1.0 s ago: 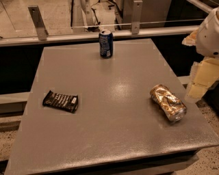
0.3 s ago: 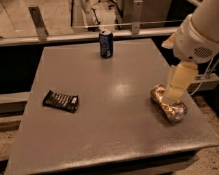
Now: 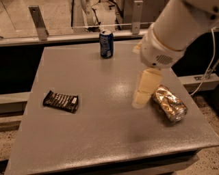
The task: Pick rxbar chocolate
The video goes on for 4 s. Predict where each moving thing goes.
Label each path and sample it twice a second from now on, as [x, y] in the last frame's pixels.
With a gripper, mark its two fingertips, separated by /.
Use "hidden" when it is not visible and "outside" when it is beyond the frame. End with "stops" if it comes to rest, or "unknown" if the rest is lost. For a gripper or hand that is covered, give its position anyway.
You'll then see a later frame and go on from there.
black rxbar chocolate bar: [61, 102] [61, 102] [61, 102] [61, 102] [61, 102] [61, 102] [62, 101] [63, 100] [68, 79]
robot gripper: [138, 106]/[134, 50] [98, 116]/[99, 61] [67, 123]/[72, 71] [53, 127]/[62, 78] [51, 127]/[61, 80] [51, 123]/[61, 82] [52, 116]/[60, 86] [52, 110]/[58, 91] [56, 84]/[58, 72]

